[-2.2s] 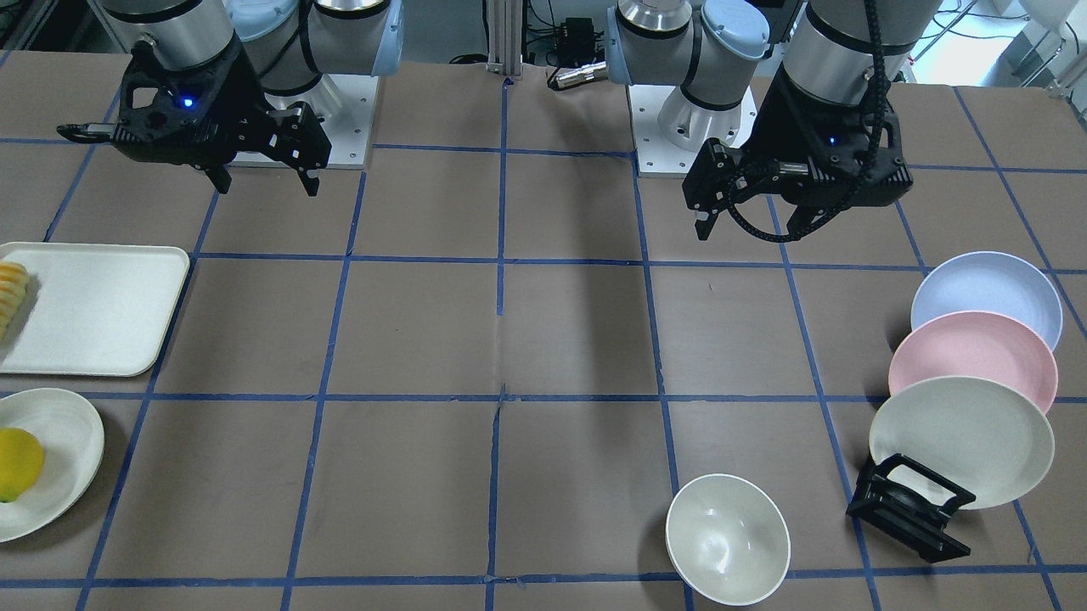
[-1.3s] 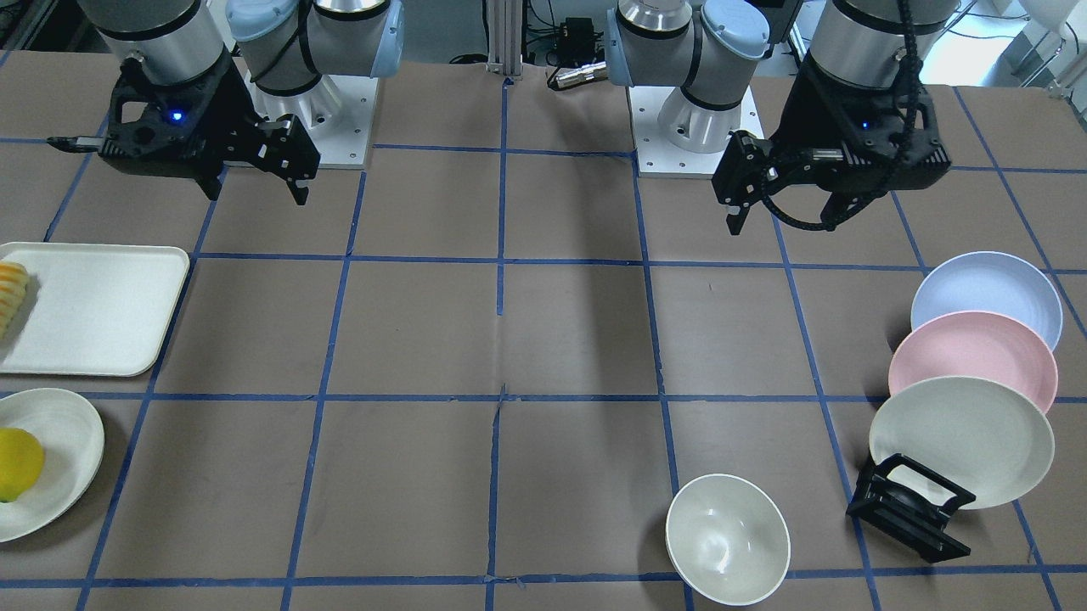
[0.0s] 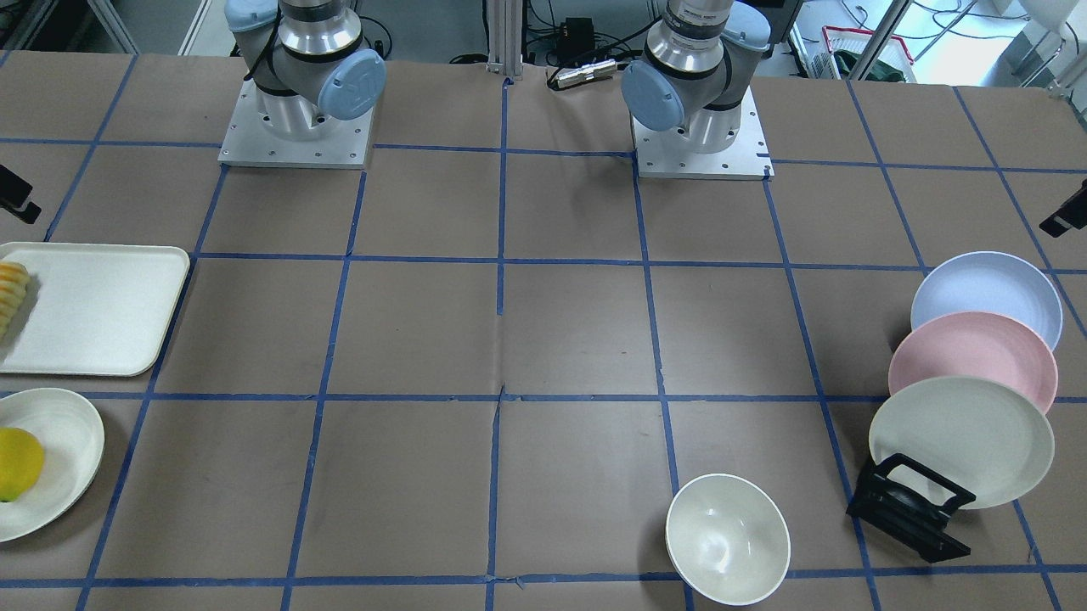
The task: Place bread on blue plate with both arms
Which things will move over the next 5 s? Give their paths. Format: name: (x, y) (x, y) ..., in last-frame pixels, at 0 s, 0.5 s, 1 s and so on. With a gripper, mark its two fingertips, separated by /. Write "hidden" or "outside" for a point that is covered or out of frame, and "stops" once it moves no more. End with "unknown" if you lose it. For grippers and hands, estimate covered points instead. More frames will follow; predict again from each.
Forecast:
ridged yellow bread: (3, 302) (3, 302) (3, 302) (3, 302) (3, 302) (3, 298) (2, 277) (16, 254) (75, 248) (135, 241) (165, 239)
blue plate: (987, 305) (987, 305) (987, 305) (987, 305) (987, 305) (987, 305) (992, 305) (1004, 295) (1026, 261) (1048, 227) (939, 251)
robot's left gripper: outside/(1048, 231) (1083, 218)/(1056, 260) (1055, 236)/(1030, 276) (1044, 246)/(1021, 284) (1032, 259)/(1019, 279) (1027, 269)/(1026, 271) (1033, 269)/(1033, 269) (1053, 257)/(1053, 257) outside outside (1073, 199)/(1073, 199)
robot's right gripper: (34, 218)/outside outside outside outside (6, 312)/outside (5, 307)/outside outside outside (73, 244)/(66, 243) (146, 237)/(139, 236) (189, 234)/(181, 234)

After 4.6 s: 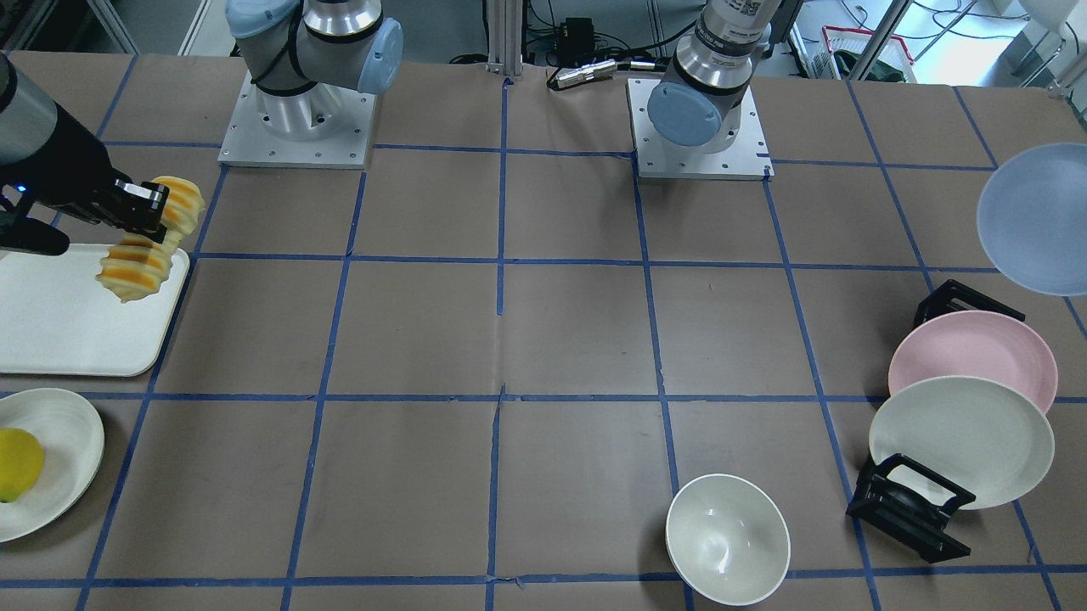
ridged yellow bread: (149, 239) (170, 239) (191, 239) (212, 239) (215, 239) (247, 263) (286, 292) (360, 331) (434, 361) (471, 368) (501, 373)
blue plate: (1053, 219) (900, 262) (747, 305) (594, 348) (534, 367) (514, 376) (503, 384) stops
robot's left gripper: outside (1041, 219)/(1041, 219) (832, 298)/(832, 298) (667, 350)/(667, 350) (601, 371)/(601, 371) (567, 382)/(567, 382) (563, 400)/(562, 400) (613, 417)/(571, 409) (692, 367)/(634, 363) (713, 278)/(640, 271) (719, 246)/(634, 236)
robot's right gripper: (159, 237)/(152, 236) (199, 234)/(192, 234) (220, 235)/(212, 234) (223, 236)/(215, 236) (225, 235)/(217, 235) (233, 238)/(226, 238) (271, 274)/(264, 274) (368, 326)/(361, 325) (456, 358)/(449, 358) (496, 366)/(490, 366) (511, 364)/(505, 364)

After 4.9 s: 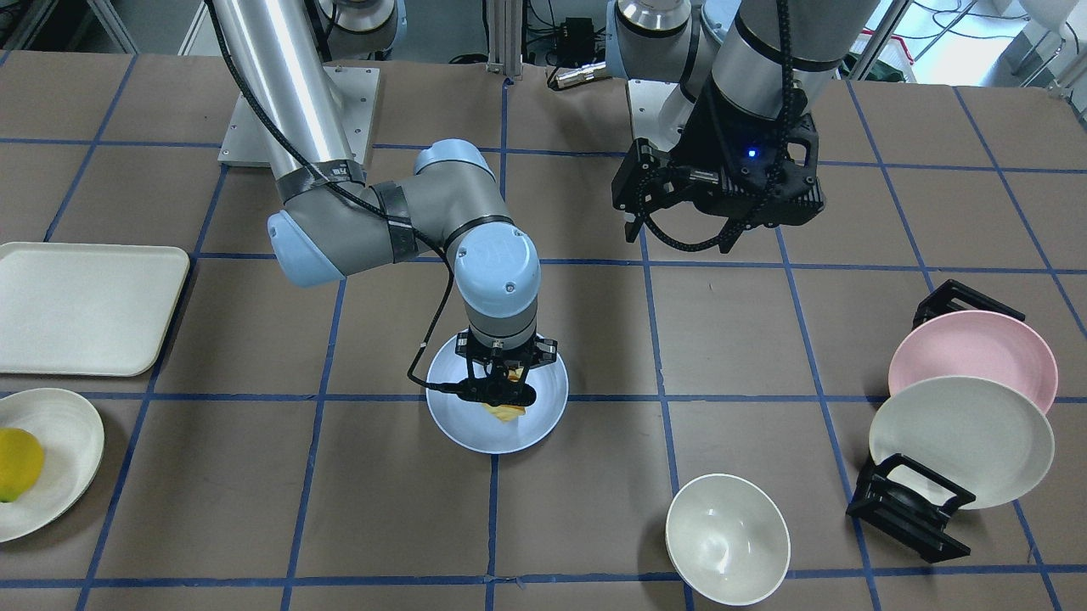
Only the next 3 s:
robot's left gripper: (717, 247)/(632, 237) (732, 242)/(648, 233) (761, 250)/(674, 246) stops
robot's right gripper: (510, 365)/(504, 364) (512, 365)/(504, 364) (529, 370)/(480, 366) (518, 362)/(452, 356) (410, 298)/(335, 292) (315, 212)/(234, 206) (296, 187)/(214, 179)

